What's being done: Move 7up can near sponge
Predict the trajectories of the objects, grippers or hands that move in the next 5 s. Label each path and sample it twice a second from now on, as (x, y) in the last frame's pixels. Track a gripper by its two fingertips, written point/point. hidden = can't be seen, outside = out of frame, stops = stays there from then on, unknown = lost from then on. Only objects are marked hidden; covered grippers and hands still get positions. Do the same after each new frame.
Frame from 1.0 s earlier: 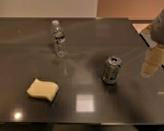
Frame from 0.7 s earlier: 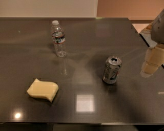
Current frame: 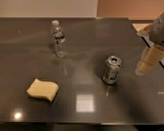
silver 7up can: (112, 70) (112, 70) (112, 70) (112, 70) (111, 69) (109, 69) (102, 67) (93, 67) (80, 71) (72, 76) (68, 81)
robot gripper: (138, 73)/(137, 34) (131, 76)/(130, 39) (123, 80)/(123, 44) (118, 77)/(118, 49) (113, 74)/(113, 53) (107, 71)/(108, 56) (100, 69)/(101, 53) (91, 69)/(92, 53) (78, 74)/(78, 56) (70, 80)/(69, 61) (66, 85)/(64, 66)

